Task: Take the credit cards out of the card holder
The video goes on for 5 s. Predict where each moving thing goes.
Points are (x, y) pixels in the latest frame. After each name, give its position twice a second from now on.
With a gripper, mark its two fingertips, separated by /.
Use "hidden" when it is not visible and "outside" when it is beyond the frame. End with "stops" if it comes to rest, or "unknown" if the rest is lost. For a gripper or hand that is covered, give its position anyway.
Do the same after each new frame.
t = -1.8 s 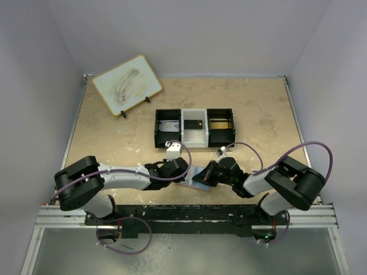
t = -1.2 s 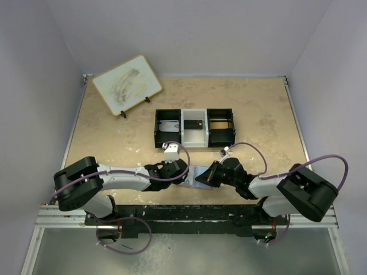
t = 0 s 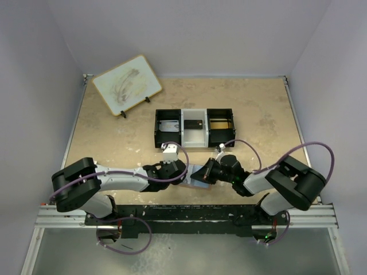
silver credit card: (186, 175) (186, 175) (187, 175) (188, 175) (190, 175) (192, 175) (194, 176) (196, 176) stops
robot's left gripper: (179, 174)/(179, 174) (176, 173)/(182, 173) (182, 175)/(185, 176) (182, 176)/(183, 176) (183, 175)/(184, 175) (183, 175)/(184, 175) (182, 175)/(183, 175) (179, 175)/(181, 175) (194, 175)/(195, 175) stops
robot's right gripper: (191, 176)/(191, 176) (194, 177)/(194, 178) (191, 175)/(193, 177) (193, 176)/(193, 176) (197, 176)/(197, 176) (198, 177)/(198, 177) (201, 178)/(201, 178) (203, 178)/(203, 178) (202, 178)/(202, 178) (202, 177)/(202, 177) (201, 175)/(203, 175)

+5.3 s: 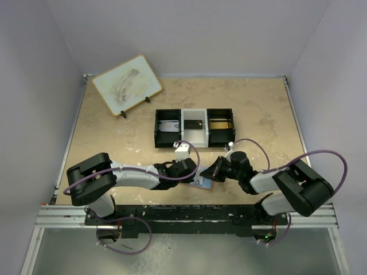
silver credit card: (198, 176) (200, 176) (200, 176) (206, 173) (212, 160) (202, 148) (186, 137) (169, 126) hidden hidden hidden
robot's left gripper: (191, 175)/(192, 175) (191, 175)/(192, 175) (191, 175)/(192, 175) (180, 176)/(181, 176) (166, 165)/(176, 165) (132, 145)/(147, 142) (110, 143)/(125, 138) (104, 142)/(119, 136) stops
robot's right gripper: (200, 174)/(200, 174) (201, 174)/(203, 175) (201, 175)/(201, 175) (209, 169)/(209, 169) (214, 160)/(214, 160) (204, 148)/(204, 148) (185, 138)/(185, 138) (169, 120)/(169, 120) (167, 124)/(167, 124) stops

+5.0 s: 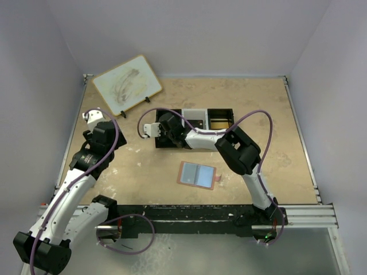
robot's left gripper: (103, 142)/(119, 135) (104, 142)/(120, 136) (104, 142)/(119, 135) (104, 142)/(119, 135) (104, 142)/(120, 136) (108, 142)/(124, 136) (154, 156)/(163, 154) (171, 171)/(181, 171) (146, 163)/(157, 159) (146, 164)/(157, 160) (165, 168)/(176, 166)
robot's right gripper: (169, 126)/(169, 122) (165, 123)/(167, 113) (177, 139)/(191, 134) (181, 166)/(196, 166) (185, 168)/(195, 169) (184, 171)/(190, 171) (190, 171)/(193, 172) (190, 168)/(196, 170) (179, 171)/(192, 169) (181, 172)/(191, 171) (184, 169)/(190, 170)

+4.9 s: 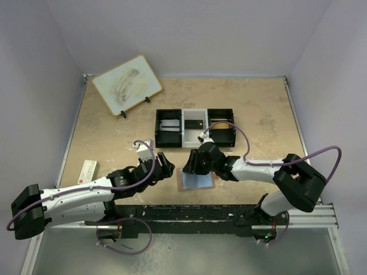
robot's left gripper: (163, 167)/(174, 165) (181, 176)/(188, 176) (188, 178)/(193, 178) (199, 179)/(206, 179) (203, 176)/(212, 177) (159, 161)/(170, 159) (143, 162)/(156, 158) (142, 163)/(156, 159) (148, 164)/(162, 161) (155, 165)/(168, 163) (155, 165)/(168, 163)
robot's right gripper: (184, 170)/(190, 170) (189, 173)/(191, 173) (192, 171)/(192, 171) (193, 167)/(198, 168) (208, 159)/(217, 162) (190, 165)/(198, 164) (180, 174)/(192, 171) stops

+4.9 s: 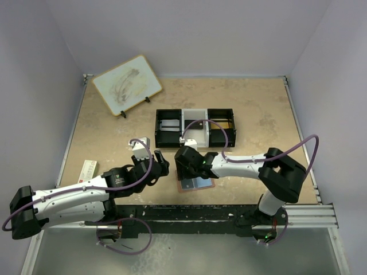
brown card holder with clear sleeves: (196, 178) (194, 178) (192, 178) (192, 178) (194, 177) (195, 177) (190, 180) (188, 182) (188, 183) (192, 182) (192, 181)
dark credit card: (187, 179) (186, 179) (184, 178) hidden hidden hidden (196, 176) (194, 177) (192, 177) (192, 175) (189, 174)
robot's left gripper: (155, 165)/(168, 163) (156, 166)/(169, 164) (169, 175)/(180, 175) (180, 179)/(187, 179) (186, 179)/(189, 179) (199, 178)/(207, 179) (180, 168)/(192, 169) (167, 175)/(179, 175) (173, 181)/(184, 183) (183, 190)/(191, 192) (187, 191)/(197, 194)
robot's right gripper: (180, 175)/(190, 173) (180, 175)/(189, 174) (178, 173)/(186, 172) (178, 172)/(185, 172) (182, 172)/(194, 172) (205, 165)/(219, 169) (200, 167)/(211, 168) (188, 162)/(198, 162) (203, 174)/(214, 177) (188, 164)/(197, 166) (192, 154)/(203, 155)

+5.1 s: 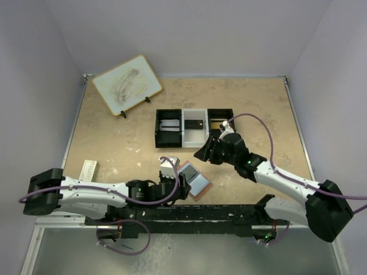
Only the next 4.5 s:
robot's left gripper: (180, 184)/(190, 186) (171, 165)/(181, 165) (182, 167)/(189, 169) (182, 168)/(188, 169) (181, 168)/(185, 169) (182, 168)/(185, 169) (184, 169)/(187, 170) (184, 169)/(187, 170) (181, 170)/(186, 171) (184, 173)/(187, 174)
robot's right gripper: (195, 155)/(202, 157) (189, 172)/(191, 173) (193, 178)/(195, 180) (192, 176)/(194, 177) (191, 177)/(191, 177) (193, 179)/(193, 179) (196, 181)/(196, 181) (198, 185)/(198, 185) (197, 181)/(198, 183) (195, 179)/(196, 180)

